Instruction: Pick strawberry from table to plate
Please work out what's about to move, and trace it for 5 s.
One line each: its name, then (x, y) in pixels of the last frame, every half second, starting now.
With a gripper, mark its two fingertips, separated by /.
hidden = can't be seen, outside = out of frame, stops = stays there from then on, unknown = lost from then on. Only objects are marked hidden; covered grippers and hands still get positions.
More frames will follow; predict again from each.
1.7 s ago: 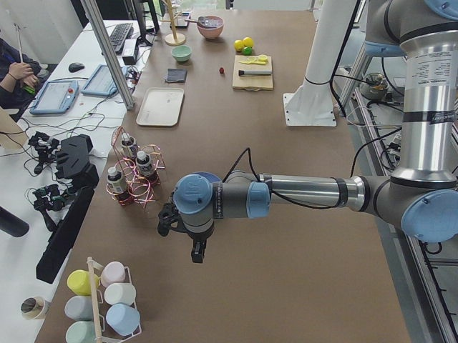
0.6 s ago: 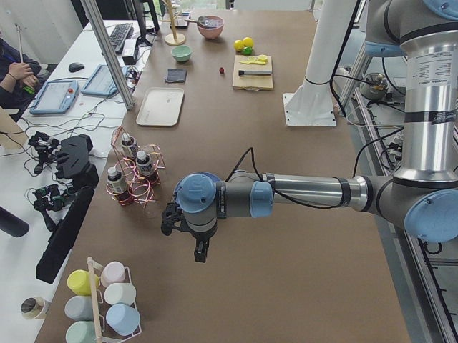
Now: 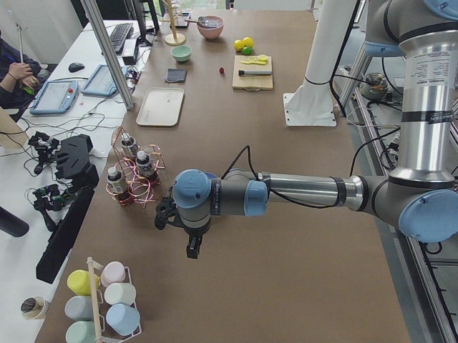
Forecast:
blue plate: (200, 194) (200, 194) (200, 194) (200, 194) (200, 194) (200, 194) (200, 194) (202, 190) (202, 165) (201, 138) (210, 124)
robot's left gripper: (196, 253)/(203, 226) (186, 257)/(193, 230) (173, 231)/(179, 204) (172, 215)/(179, 192) (177, 221)/(184, 200) (180, 224)/(187, 205) (186, 223)/(193, 206) (191, 214)/(193, 210) (191, 192)/(191, 191) (199, 158)/(199, 157) (210, 131)/(210, 131)
robot's right gripper: (232, 8)/(230, 2) (232, 8)/(230, 3) (231, 8)/(230, 3) (225, 6)/outside (220, 16)/(217, 9) (217, 27)/(215, 20) (217, 30)/(215, 23) (217, 30)/(215, 23) (217, 30)/(215, 23) (217, 31)/(215, 24) (214, 35)/(212, 28)

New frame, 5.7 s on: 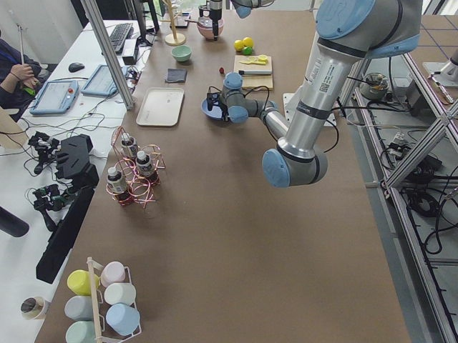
robot's left gripper: (223, 120)/(223, 119) (221, 123)/(221, 114) (220, 126)/(219, 111) (219, 126)/(219, 111) (219, 126)/(219, 110) (218, 126)/(218, 110) (217, 126)/(217, 110) (209, 138)/(211, 122) (191, 172)/(197, 154) (176, 210)/(185, 188) (172, 233)/(183, 209)
robot's right gripper: (215, 41)/(214, 34) (214, 47)/(213, 39) (216, 58)/(215, 50) (219, 69)/(218, 61) (220, 74)/(220, 67) (220, 74)/(220, 70) (219, 72)/(219, 69) (217, 79)/(218, 76) (217, 94)/(219, 91) (218, 102)/(220, 98) (219, 109)/(220, 106)

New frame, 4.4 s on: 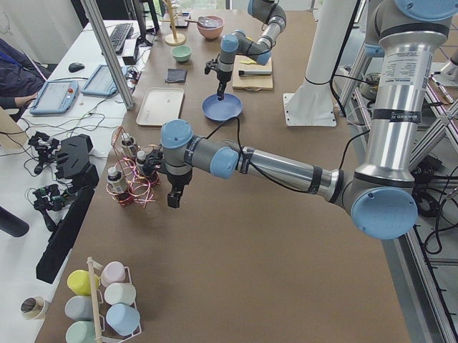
robot's left gripper: (177, 205)/(186, 185) (172, 231)/(183, 208) (172, 237)/(183, 213) (173, 239)/(184, 214) (174, 242)/(185, 217) (181, 254)/(190, 228) (184, 255)/(192, 229) (187, 254)/(195, 228) (189, 256)/(197, 229) (192, 261)/(198, 234) (192, 263)/(199, 236)
robot's right gripper: (219, 101)/(220, 97) (219, 109)/(220, 105) (221, 111)/(222, 108) (221, 112)/(223, 106) (209, 100)/(213, 92) (198, 69)/(200, 61) (202, 36)/(201, 28) (212, 14)/(209, 6) (222, 5)/outside stops

